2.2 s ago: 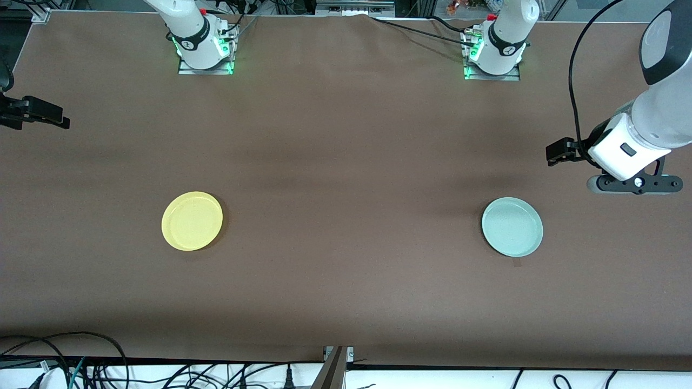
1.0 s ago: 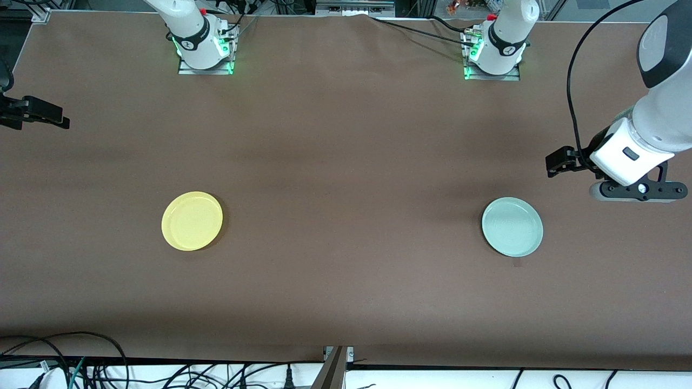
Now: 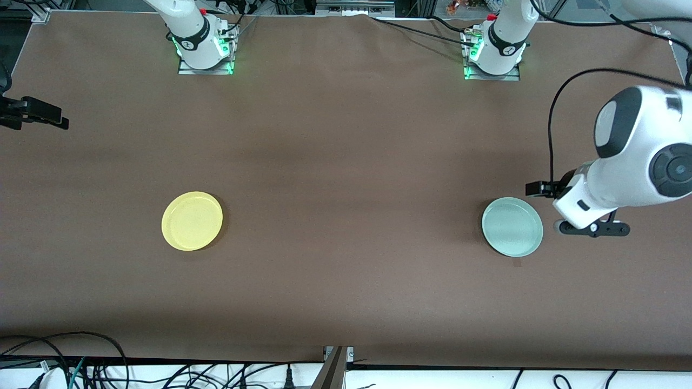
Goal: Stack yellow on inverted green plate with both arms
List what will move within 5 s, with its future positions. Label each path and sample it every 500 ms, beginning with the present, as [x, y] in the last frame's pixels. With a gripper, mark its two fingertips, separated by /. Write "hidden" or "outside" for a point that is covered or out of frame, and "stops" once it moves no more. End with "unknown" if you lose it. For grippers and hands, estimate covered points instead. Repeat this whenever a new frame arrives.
robot's left gripper: [531, 191]/[570, 192] [534, 212]/[567, 214] [529, 217]/[558, 219] [531, 222]/[557, 224] [534, 223]/[550, 224] [530, 222]/[552, 224] [531, 221]/[550, 223] [535, 221]/[549, 223] stops

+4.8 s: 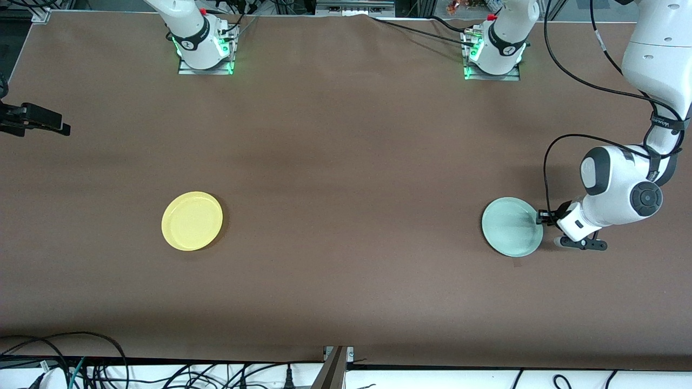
pale green plate: [512, 227] [513, 227] [511, 220] [507, 217] [493, 207] [460, 192] [439, 193] [424, 200] [409, 207] [398, 208] [388, 206]
robot's left gripper: [536, 221]/[547, 222] [538, 221]/[544, 222] [540, 221]/[540, 221] [542, 219]/[543, 219] [531, 208]/[532, 208] [493, 184]/[494, 184] [433, 158]/[434, 158] [408, 171]/[408, 171] [413, 186]/[414, 186] [408, 193]/[409, 193] [392, 184]/[393, 184]
robot's right gripper: [25, 132]/[67, 131] [25, 132]/[67, 131] [24, 132]/[66, 131] [25, 132]/[67, 131] [26, 133]/[68, 132] [26, 133]/[67, 132] [24, 134]/[66, 133] [24, 135]/[66, 135] [31, 140]/[72, 139] [44, 150]/[80, 152] [78, 192]/[109, 195]

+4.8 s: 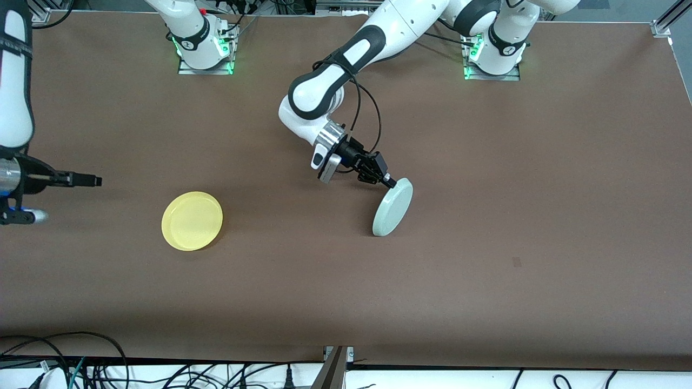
pale green plate: [393, 207] [381, 203] [373, 201] stops
yellow plate: [192, 220] [192, 220] [192, 220] [192, 220] [192, 220] [196, 222] [226, 225] [270, 223] [345, 208] [375, 197] [372, 197]
robot's left gripper: [396, 187]/[397, 186] [384, 183]/[387, 180] [348, 167]/[362, 156] [321, 178]/[344, 172] [347, 211]/[376, 205] [382, 227]/[414, 218] [436, 216]/[471, 206] [493, 159]/[536, 156] [572, 141]/[617, 142] [568, 155]/[606, 158] [570, 158]/[608, 162]
robot's right gripper: [64, 177]/[97, 179] [105, 201]/[132, 205] [135, 204]/[159, 208] [147, 213]/[170, 217] [154, 215]/[175, 219] [167, 217]/[170, 218] [173, 226]/[173, 226] [238, 220]/[239, 220] [323, 202]/[324, 202] [348, 191]/[348, 191] [343, 191]/[343, 192]

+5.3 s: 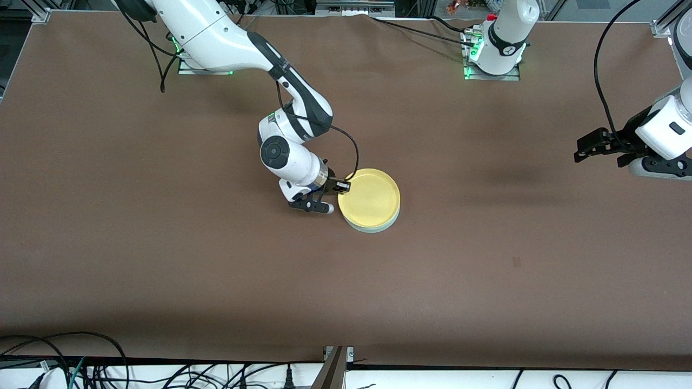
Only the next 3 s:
robot's left gripper: [576, 159]/[615, 163] [571, 165]/[610, 169] [586, 166]/[625, 169] stops
robot's right gripper: [341, 192]/[342, 192] [324, 195]/[342, 198] [232, 205]/[264, 208] [151, 197]/[187, 197] [81, 161]/[121, 162] [44, 118]/[90, 119] [47, 112]/[93, 113]

